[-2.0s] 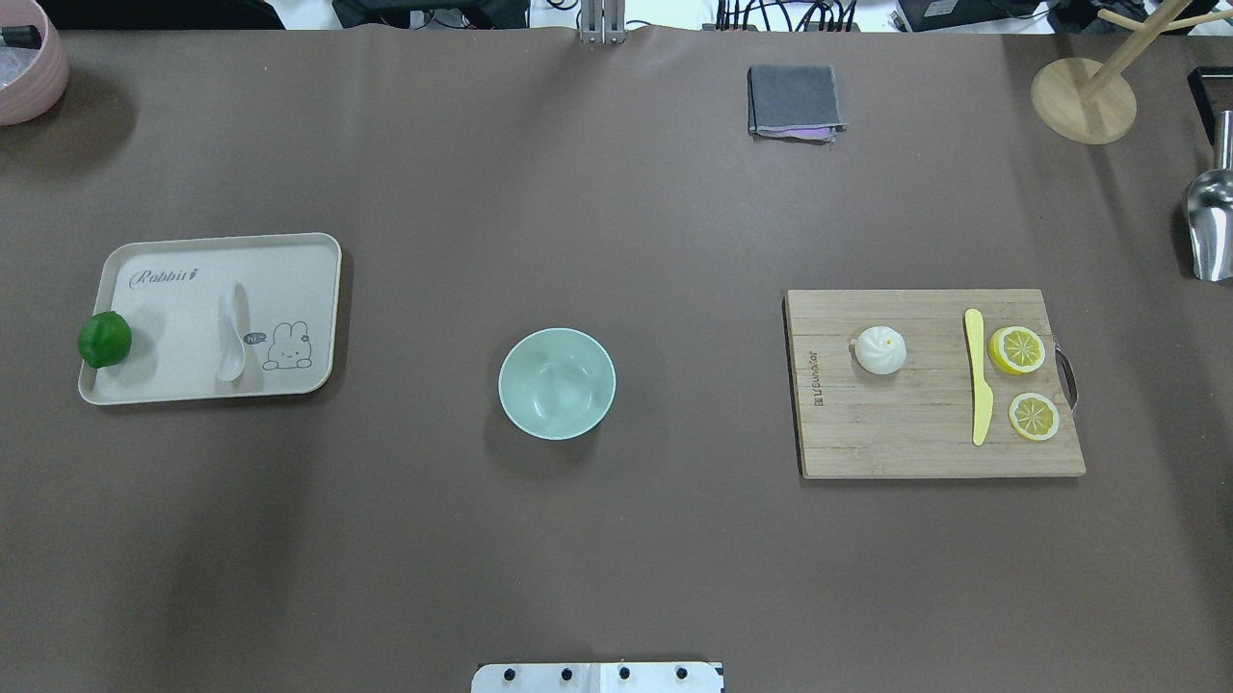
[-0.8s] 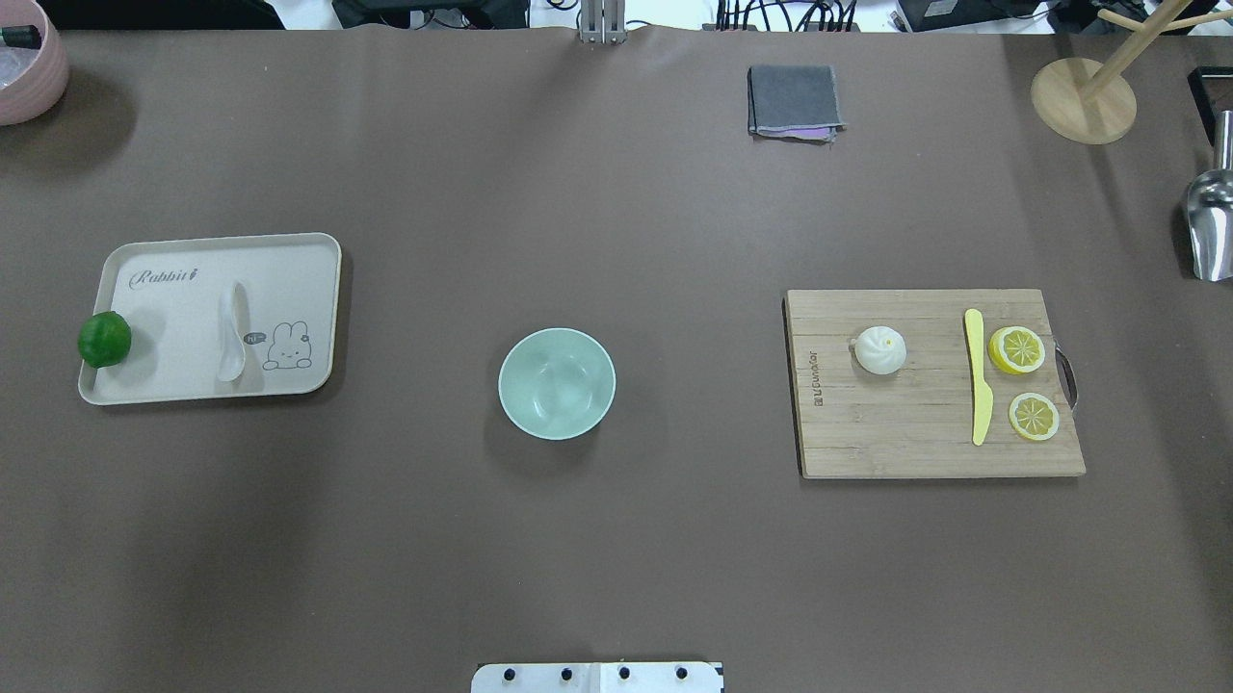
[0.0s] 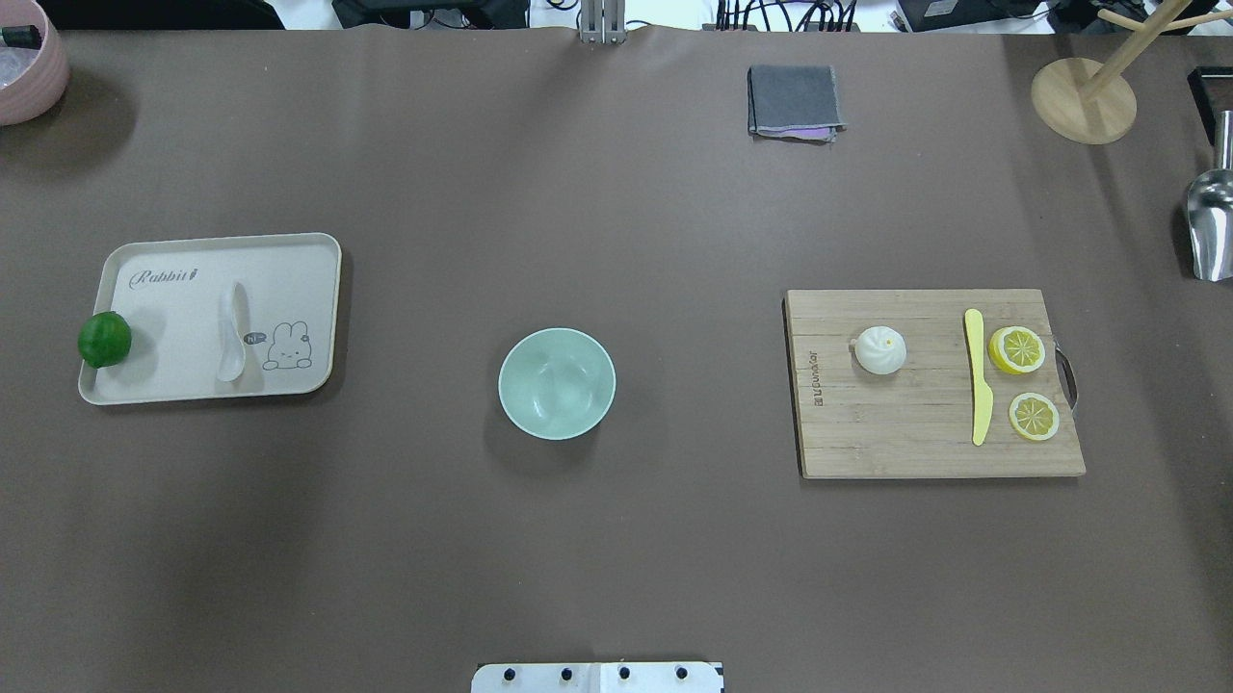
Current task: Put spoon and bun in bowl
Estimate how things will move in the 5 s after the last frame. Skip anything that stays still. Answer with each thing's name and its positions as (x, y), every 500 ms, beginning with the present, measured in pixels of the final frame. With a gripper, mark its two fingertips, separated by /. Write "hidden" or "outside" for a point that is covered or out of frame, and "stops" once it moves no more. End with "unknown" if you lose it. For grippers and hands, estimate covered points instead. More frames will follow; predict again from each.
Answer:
white ceramic spoon: (229, 337) (229, 337) (229, 337) (229, 337) (229, 337) (229, 337) (229, 337) (229, 337) (245, 332) (268, 323) (359, 323)
robot's left gripper: outside outside outside outside outside/(30, 228) (127, 262)/(194, 254) (178, 305)/(232, 300) (199, 317)/(244, 313) (224, 319)/(232, 318) (268, 292)/(272, 292) (395, 275)/(399, 274)
robot's right gripper: outside outside outside outside (1128, 263)/(1192, 267) (1014, 267)/(1079, 272) (941, 280)/(1007, 283) (918, 289)/(984, 291) (917, 289)/(984, 291) (910, 289)/(976, 290) (881, 318)/(946, 316)

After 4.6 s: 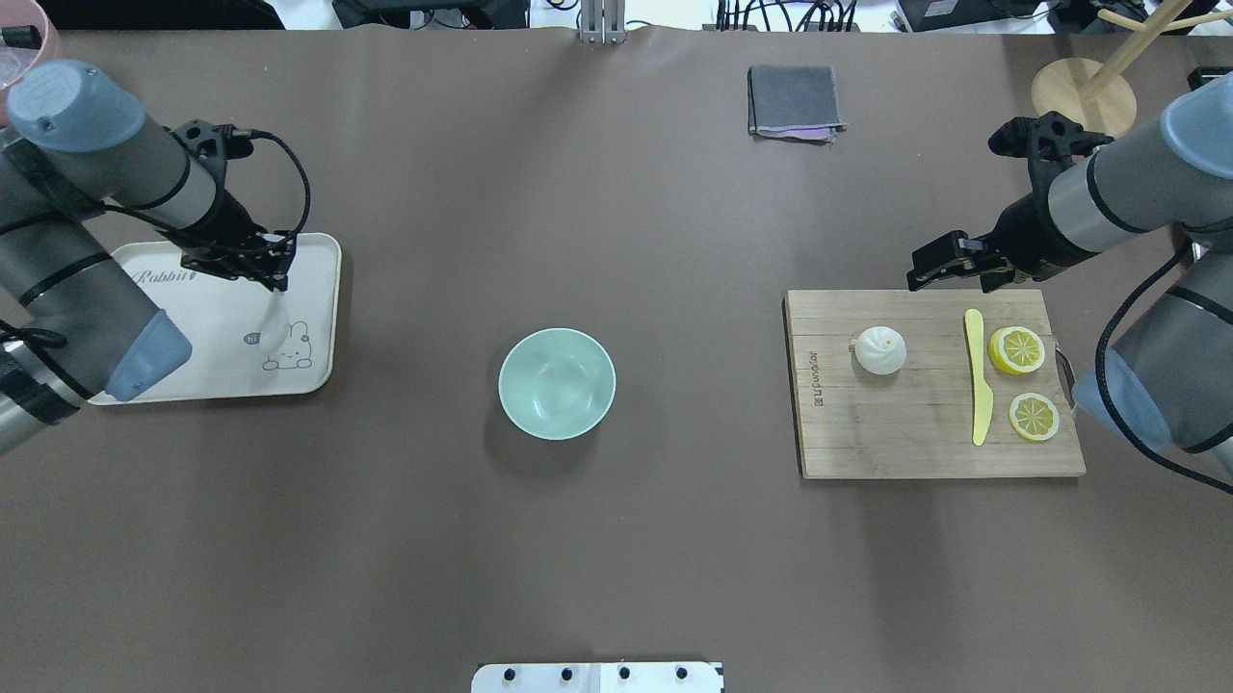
white ceramic spoon: (274, 321) (386, 323) (495, 330) (541, 365) (551, 368) stops
white steamed bun: (879, 350) (879, 350) (879, 350) (879, 350) (879, 350) (851, 326) (710, 346) (548, 377) (546, 406) stops
robot's left gripper: (294, 281)/(298, 280) (418, 274)/(423, 273) (489, 292)/(493, 291) (531, 326)/(536, 325) (513, 333)/(562, 320) (452, 282)/(524, 261) (242, 210)/(315, 207) (121, 196)/(194, 203) (110, 195)/(184, 202) outside/(78, 189) outside
robot's right gripper: (903, 292)/(970, 293) (875, 326)/(941, 323) (867, 346)/(929, 341) (866, 358)/(917, 353) (875, 363)/(894, 361) (842, 337)/(853, 336) (688, 335)/(698, 335) (565, 374)/(573, 373) (542, 374)/(586, 373) (768, 287)/(843, 281) (1124, 216)/(1198, 198)

